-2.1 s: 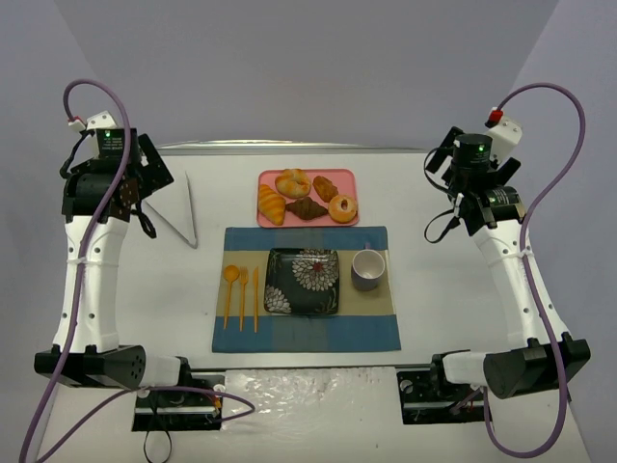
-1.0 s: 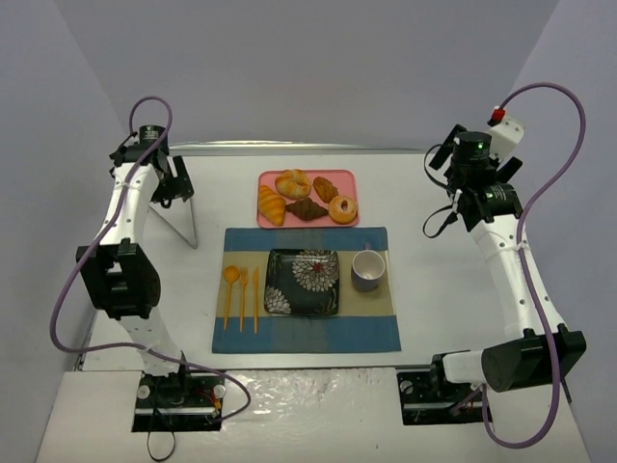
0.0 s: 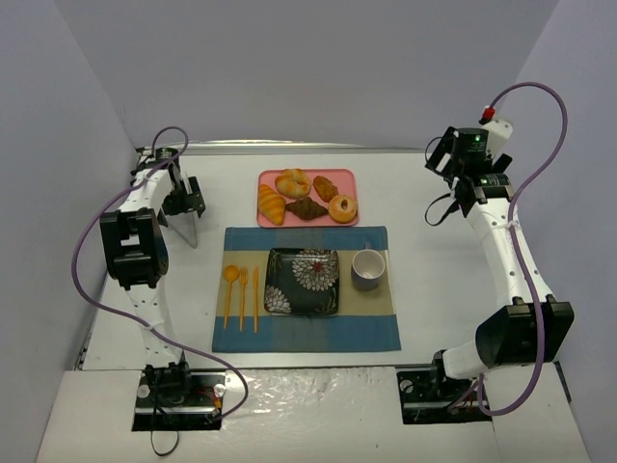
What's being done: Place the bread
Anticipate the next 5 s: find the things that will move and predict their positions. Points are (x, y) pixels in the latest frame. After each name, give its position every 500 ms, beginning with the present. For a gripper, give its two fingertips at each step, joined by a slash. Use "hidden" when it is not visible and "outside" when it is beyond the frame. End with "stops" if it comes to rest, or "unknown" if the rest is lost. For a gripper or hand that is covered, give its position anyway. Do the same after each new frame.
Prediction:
metal tongs: (179, 215) (181, 213) (182, 211) (183, 208) (172, 170) (229, 185) (279, 209) (317, 205) (315, 208) stops
left gripper: (166, 180)/(194, 177) (168, 180)/(191, 178) (171, 180)/(188, 178) (174, 180)/(185, 178) (161, 144)/(174, 143) (216, 161)/(231, 159) (277, 202)/(284, 217) (318, 197)/(321, 211) (315, 200)/(319, 214) stops

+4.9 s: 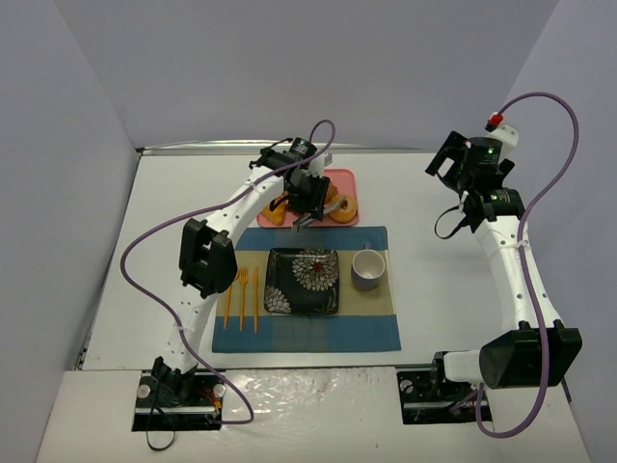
metal tongs: (317, 211) (317, 206) (319, 204) (321, 202) (315, 201) (306, 200) (309, 203) (309, 204) (313, 208) (315, 212) (315, 215)
left gripper: (315, 205)/(321, 218) (313, 202)/(319, 212) (315, 198)/(320, 210) (318, 194)/(322, 208) (312, 193)/(316, 207) (303, 193)/(308, 206) (305, 196)/(311, 210) (306, 198)/(311, 211) (310, 202)/(315, 214) (310, 208)/(317, 221) (310, 212)/(317, 223)

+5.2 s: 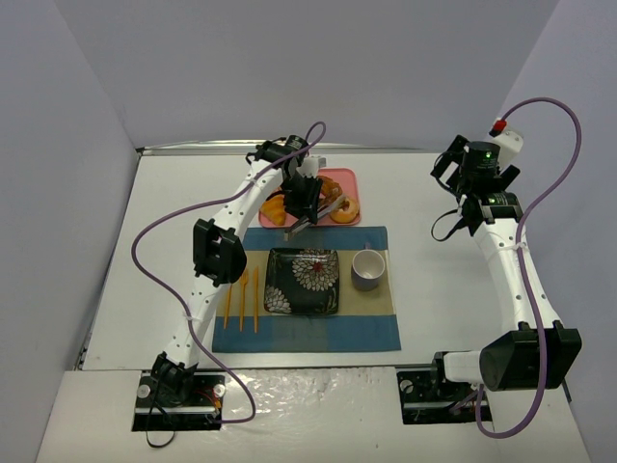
metal tongs: (314, 216) (314, 215) (316, 215) (317, 213) (311, 208) (304, 204) (303, 208) (307, 211) (310, 213) (313, 216) (315, 215)
left gripper: (309, 213)/(316, 224) (309, 214)/(316, 225) (313, 213)/(320, 223) (314, 209)/(322, 220) (307, 201)/(314, 212) (300, 197)/(307, 208) (299, 200)/(306, 212) (302, 204)/(311, 216) (305, 206)/(313, 217) (307, 211)/(315, 223) (308, 210)/(316, 221)

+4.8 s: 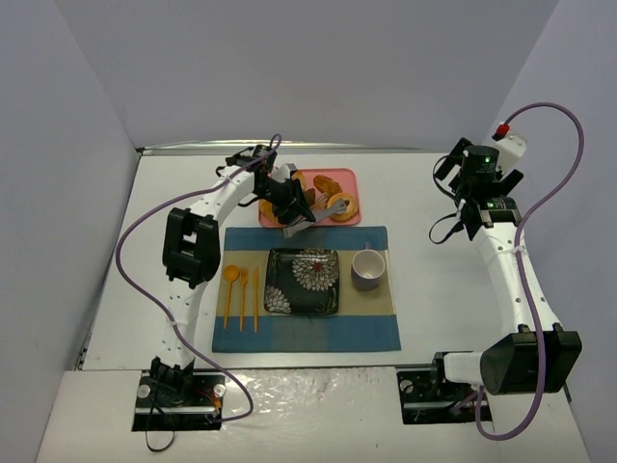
metal tongs: (314, 215) (314, 213) (308, 205) (304, 203) (275, 214) (261, 268) (265, 275) (268, 250) (273, 241) (259, 191) (217, 153)
ring-shaped bagel bread: (342, 206) (344, 207) (343, 209) (341, 209) (317, 217) (305, 277) (310, 284) (313, 272) stops
left gripper: (308, 210)/(315, 221) (308, 207)/(316, 218) (303, 198)/(309, 209) (297, 195)/(304, 204) (267, 206)/(274, 216) (254, 258)/(260, 268) (261, 264)/(255, 274) (257, 246)/(262, 260) (258, 239)/(262, 253) (246, 193)/(254, 205) (212, 159)/(224, 167)

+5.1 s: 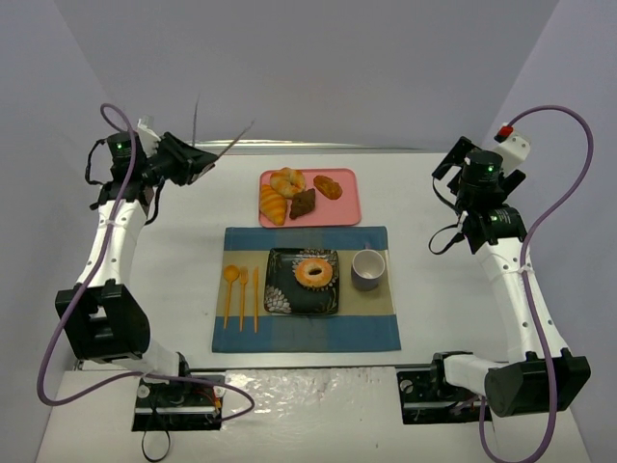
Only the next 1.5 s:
metal tongs: (207, 146) (184, 161) (186, 193) (193, 205)
left gripper: (204, 152)/(218, 160) (181, 163)/(193, 169) (186, 192)/(192, 204) (199, 207)/(189, 233)

